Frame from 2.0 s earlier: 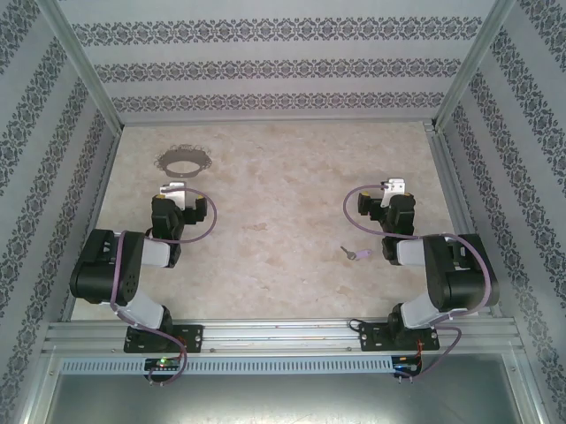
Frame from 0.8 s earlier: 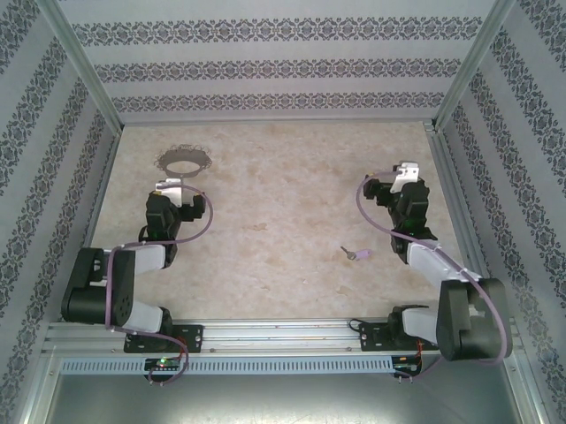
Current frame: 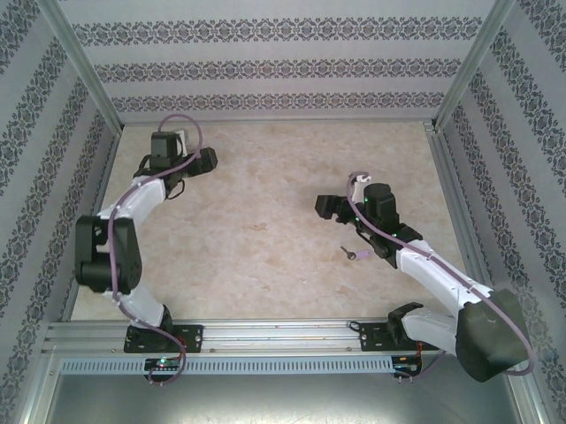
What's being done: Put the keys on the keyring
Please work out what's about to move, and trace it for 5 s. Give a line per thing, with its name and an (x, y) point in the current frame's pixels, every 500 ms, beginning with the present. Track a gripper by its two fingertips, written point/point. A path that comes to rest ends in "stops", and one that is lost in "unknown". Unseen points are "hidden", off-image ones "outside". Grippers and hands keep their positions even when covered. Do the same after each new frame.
large metal keyring holder: (183, 161) (183, 161) (183, 161) (183, 161) (184, 161) (185, 161) (186, 161) (186, 161) (186, 161) (198, 169) (223, 188)
robot's left gripper: (184, 163)/(211, 157) (192, 170)/(209, 164) (191, 164)/(199, 158) (192, 167)/(198, 161) (197, 169)/(201, 165) (198, 168)/(203, 163) (198, 166)/(202, 162) (199, 166)/(202, 162) (201, 166)/(202, 165) (209, 171)/(209, 171) (241, 205)/(241, 205)
robot's right gripper: (319, 197)/(343, 198) (309, 215)/(329, 215) (303, 214)/(323, 214) (302, 209)/(322, 208) (301, 210)/(322, 209) (301, 209)/(321, 208) (299, 210)/(320, 209) (299, 210)/(320, 209) (299, 208)/(319, 207) (299, 208)/(319, 207) (304, 222)/(325, 221)

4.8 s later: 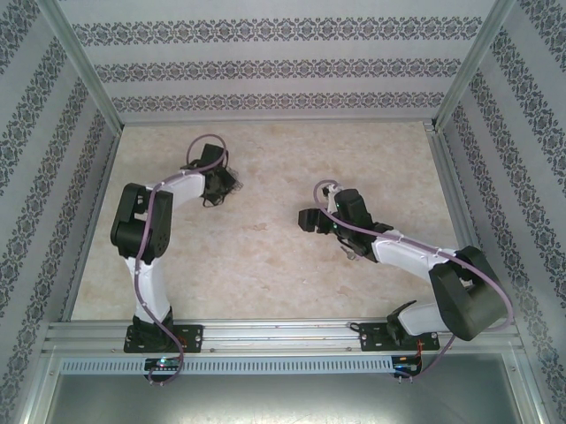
large metal keyring holder: (215, 182) (235, 197) (256, 212) (272, 223) (271, 223) (270, 223) (268, 223) (267, 223) stops
robot's left gripper: (227, 190)/(227, 190) (268, 222)/(268, 222) (285, 227)/(295, 221) (270, 198)/(291, 194) (269, 195)/(288, 199) (272, 210)/(288, 219) (249, 189)/(273, 198) (224, 184)/(252, 187) stops
robot's right gripper: (301, 215)/(322, 214) (306, 222)/(327, 221) (312, 225)/(333, 224) (307, 235)/(325, 233) (300, 231)/(316, 227) (307, 228)/(323, 229) (288, 226)/(298, 224) (291, 230)/(296, 227) (290, 229)/(295, 227) stops

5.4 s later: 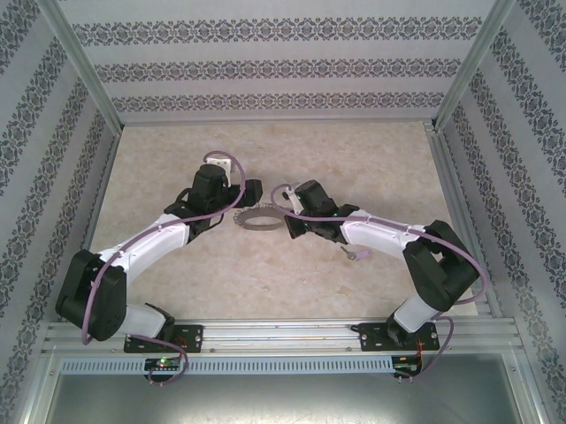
large metal keyring holder: (263, 217) (270, 218) (283, 214) (293, 200) (289, 194) (289, 193) (290, 196) (284, 197) stops
robot's left gripper: (228, 185)/(257, 185) (232, 185)/(260, 185) (240, 181)/(266, 182) (246, 170)/(271, 175) (258, 168)/(276, 178) (274, 176)/(282, 183) (280, 175)/(286, 180) (283, 175)/(288, 179) stops
robot's right gripper: (289, 219)/(289, 219) (297, 217)/(297, 217) (304, 198)/(304, 198) (307, 180)/(307, 179) (305, 172)/(305, 171) (300, 174)/(300, 174) (298, 175)/(298, 175) (293, 175)/(293, 175) stops

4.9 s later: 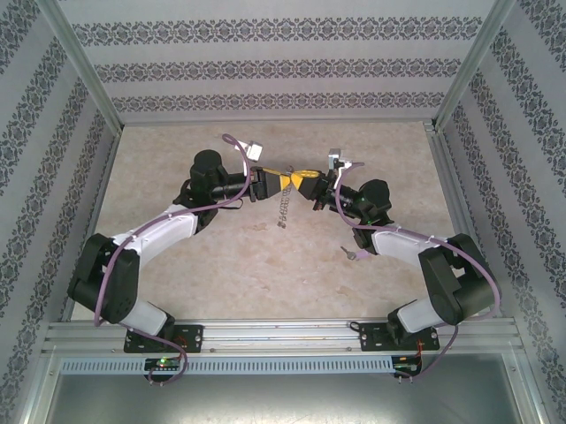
large metal keyring holder: (286, 197) (286, 200) (286, 198) (285, 199) (283, 201) (281, 204) (281, 204) (283, 207) stops
key with purple tag: (356, 254) (356, 254) (356, 254) (356, 254) (356, 254) (356, 254) (356, 254) (356, 254) (356, 254) (349, 248) (340, 241)
robot's left gripper: (286, 178)/(289, 180) (288, 176)/(290, 178) (288, 176)/(290, 178) (289, 176)/(290, 177) (290, 177)/(290, 177) (283, 182)/(283, 182) (279, 184)/(279, 184) stops
robot's right gripper: (293, 175)/(293, 175) (293, 175)/(293, 175) (295, 173)/(295, 173) (295, 173)/(295, 173) (296, 174)/(297, 171) (326, 169)/(341, 168) (346, 200)/(365, 208) (352, 250)/(365, 258) (360, 247)/(373, 257) (362, 249)/(367, 253) (342, 226)/(342, 226)

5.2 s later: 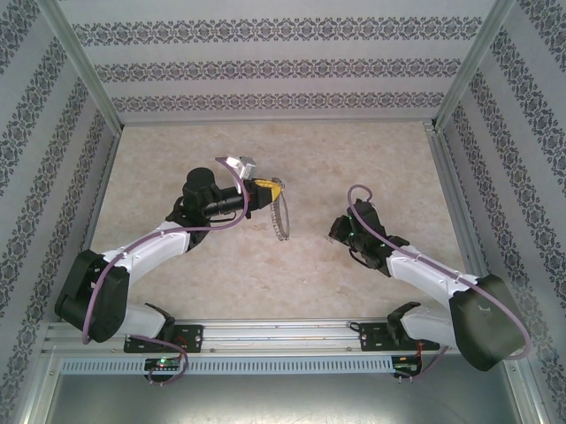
key with purple tag: (337, 238) (338, 247) (331, 247) (319, 231) (317, 225) (318, 226) (317, 226) hidden (318, 224) (319, 224) hidden
robot's right gripper: (336, 225)/(336, 225) (340, 229)/(341, 229) (330, 231)/(330, 231) (305, 213)/(315, 216) (315, 218)/(332, 223) (316, 218)/(331, 221) (311, 227)/(326, 224) (309, 229)/(324, 225) (315, 223)/(328, 220) (319, 219)/(330, 216) (314, 226)/(324, 222)

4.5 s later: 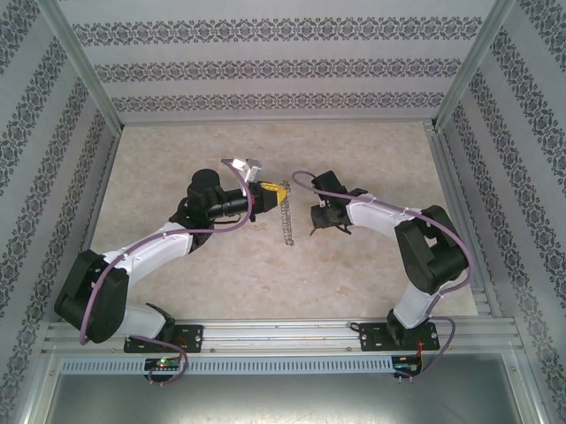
robot's right gripper: (319, 219)/(330, 216) (314, 226)/(324, 222) (319, 221)/(324, 220) (323, 217)/(327, 216) (326, 215)/(330, 214) (320, 214)/(327, 212) (320, 214)/(325, 213) (324, 213)/(326, 213) (323, 215)/(331, 213) (325, 217)/(335, 215) (331, 217)/(335, 216)

